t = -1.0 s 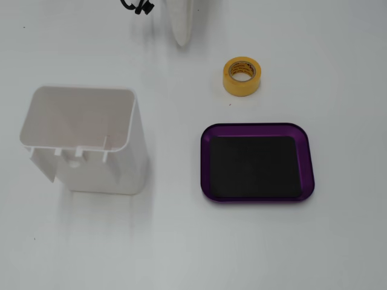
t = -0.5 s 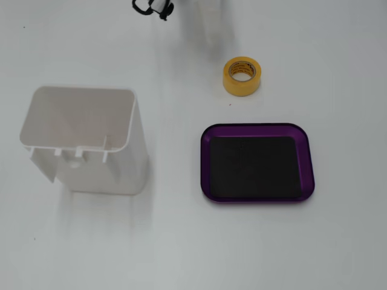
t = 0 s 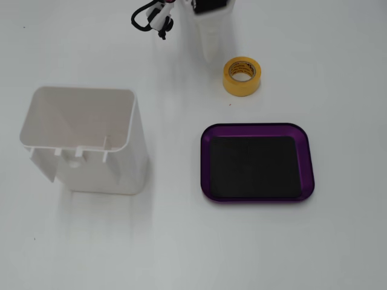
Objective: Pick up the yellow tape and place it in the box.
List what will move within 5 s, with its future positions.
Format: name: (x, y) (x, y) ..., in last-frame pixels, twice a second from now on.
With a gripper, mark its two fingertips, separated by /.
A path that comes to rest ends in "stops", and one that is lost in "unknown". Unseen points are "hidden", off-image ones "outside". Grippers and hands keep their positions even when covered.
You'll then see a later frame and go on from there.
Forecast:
yellow tape roll: (242, 76) (242, 76) (242, 76) (242, 76) (242, 76) (258, 59) (284, 81) (286, 143) (272, 170) stops
white robot gripper: (209, 60)/(206, 57) (241, 59)/(227, 40) (243, 65)/(231, 48) (241, 70)/(230, 53) (241, 77)/(230, 61) (254, 59)/(246, 50) (279, 80)/(270, 69) (281, 143)/(274, 130) (274, 152)/(261, 134) (250, 56)/(236, 43) (228, 30)/(218, 23)

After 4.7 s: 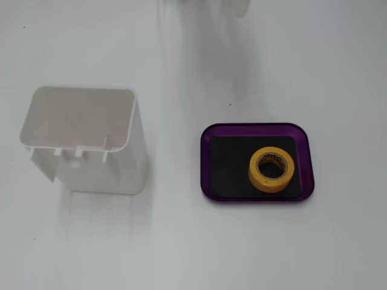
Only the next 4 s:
white robot gripper: (241, 17)/(226, 7) (220, 40)/(213, 33) (205, 52)/(203, 48) (200, 50)/(199, 46) (196, 47)/(194, 44) (193, 46)/(192, 43) stops

